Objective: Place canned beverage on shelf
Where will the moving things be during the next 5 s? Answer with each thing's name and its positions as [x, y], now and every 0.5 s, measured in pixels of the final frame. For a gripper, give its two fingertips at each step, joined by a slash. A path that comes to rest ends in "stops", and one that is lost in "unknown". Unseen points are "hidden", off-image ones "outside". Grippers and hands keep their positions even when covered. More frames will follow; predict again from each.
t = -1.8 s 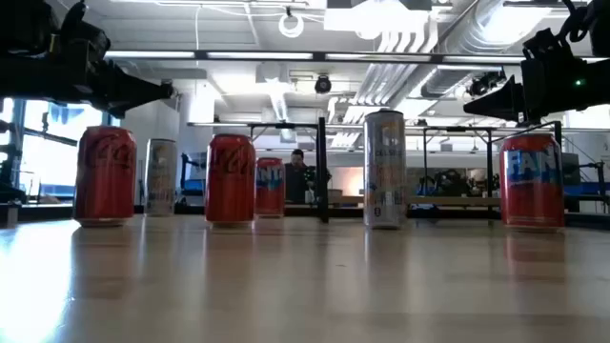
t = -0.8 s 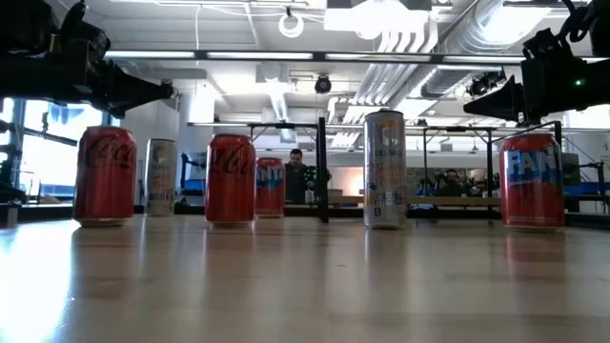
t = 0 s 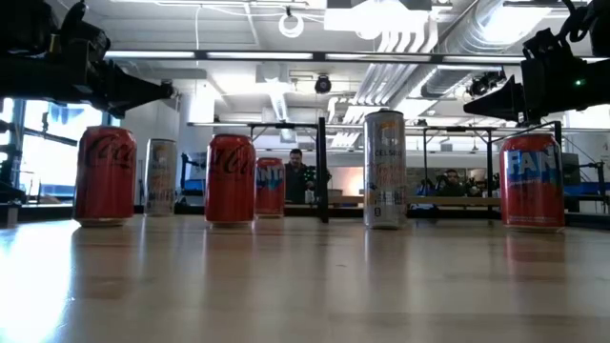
robot's left gripper: [168, 93]/[168, 92] [168, 93]/[168, 92] [168, 89]/[168, 88] [169, 91]/[169, 91] [169, 81]/[169, 81] [169, 89]/[169, 88] [169, 87]/[169, 87] [169, 97]/[169, 97] [169, 99]/[169, 99] [171, 109]/[171, 109] [171, 111]/[171, 110]
robot's right gripper: [465, 110]/[465, 110] [465, 110]/[465, 110] [465, 110]/[465, 110] [470, 113]/[470, 113] [463, 63]/[463, 63] [440, 98]/[443, 101] [473, 83]/[479, 92] [506, 89]/[511, 97] [498, 85]/[502, 96] [526, 94]/[534, 101] [534, 129]/[543, 131]

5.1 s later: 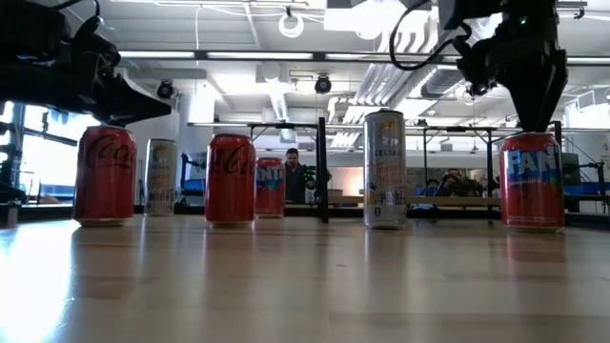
red Fanta can: [532, 182] [532, 182] [526, 182] [503, 157] [462, 131] [384, 126] [361, 153] [355, 160] [350, 167] stops
robot's right gripper: [529, 134]/[540, 135] [524, 149]/[534, 151] [517, 149]/[526, 152] [503, 131]/[516, 139] [443, 86]/[455, 93] [374, 100]/[385, 104] [354, 131]/[366, 134] [347, 140]/[358, 144] [342, 139]/[355, 143] [345, 116]/[354, 117] [341, 119]/[341, 119]

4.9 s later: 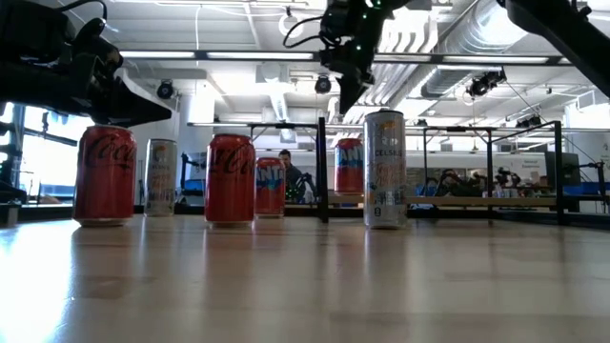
robot's left gripper: [171, 115]/[171, 114] [172, 111]/[172, 111] [179, 93]/[179, 93] [217, 100]/[217, 100] [236, 89]/[236, 86] [231, 92]/[231, 92] [231, 87]/[231, 87] [223, 106]/[223, 106] stops
robot's right gripper: [342, 115]/[342, 115] [349, 108]/[349, 108] [380, 68]/[380, 68] [382, 66]/[382, 66] [380, 65]/[380, 65] [358, 72]/[358, 72] [351, 59]/[355, 63] [303, 57]/[310, 67] [241, 88]/[253, 103] [223, 119]/[239, 130] [221, 131]/[237, 140]

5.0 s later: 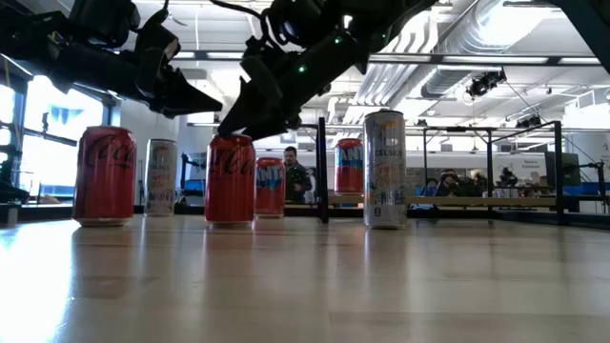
red Coca-Cola can: [230, 180] [228, 180] [269, 133] [311, 86] [345, 74] [367, 113] [390, 152] [392, 163] [395, 166] stops
robot's right gripper: [221, 131]/[237, 140] [216, 142]/[231, 150] [221, 120]/[232, 129] [271, 32]/[276, 45] [366, 47]/[368, 52] [379, 116]/[380, 118] [384, 131]/[384, 134] [379, 139]/[381, 142] [382, 143]/[386, 145] [382, 143]/[387, 146] [394, 123]/[396, 124]

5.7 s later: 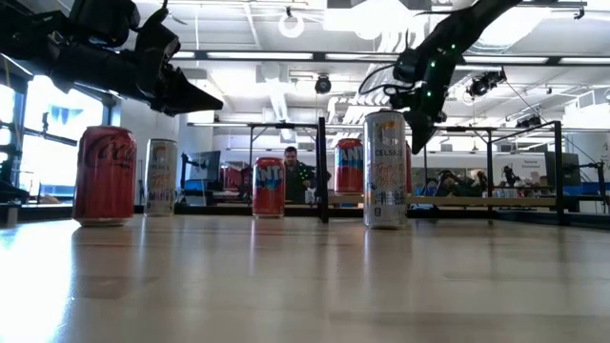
tall white Celsius can: [385, 170] [385, 170] [385, 170] [385, 170] [385, 170] [385, 170] [385, 170] [385, 170] [398, 152] [423, 116] [433, 141]
robot's right gripper: [413, 154]/[413, 154] [403, 157]/[403, 157] [394, 154]/[394, 154] [393, 121]/[393, 121] [396, 91]/[396, 91] [405, 89]/[406, 103] [378, 110]/[387, 120] [368, 131]/[378, 138] [371, 104]/[375, 109] [416, 94]/[417, 93] [416, 127]/[421, 127]

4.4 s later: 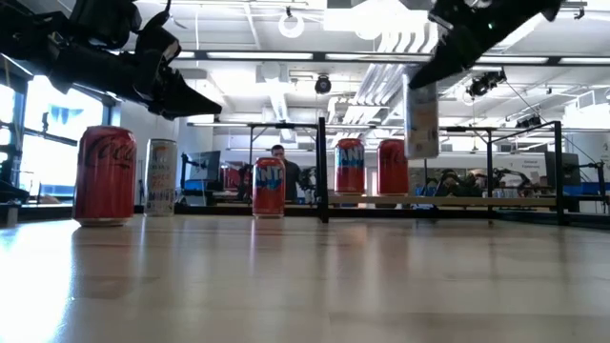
tall white Celsius can: [420, 111] [433, 139] [429, 157] [433, 160] stops
robot's left gripper: [222, 109]/[222, 109] [223, 106]/[223, 106] [222, 108]/[222, 108] [223, 107]/[223, 107] [223, 105]/[223, 105] [223, 105]/[223, 105] [223, 105]/[223, 105] [223, 105]/[223, 105] [223, 105]/[223, 105] [226, 94]/[226, 94] [226, 92]/[226, 92]
robot's right gripper: [411, 88]/[411, 88] [418, 123]/[422, 123] [414, 137]/[419, 138] [420, 140]/[426, 142] [420, 139]/[432, 140] [429, 116]/[441, 117] [451, 115]/[454, 115] [450, 127]/[450, 127] [443, 122]/[443, 122] [420, 104]/[420, 104] [415, 106]/[415, 106]

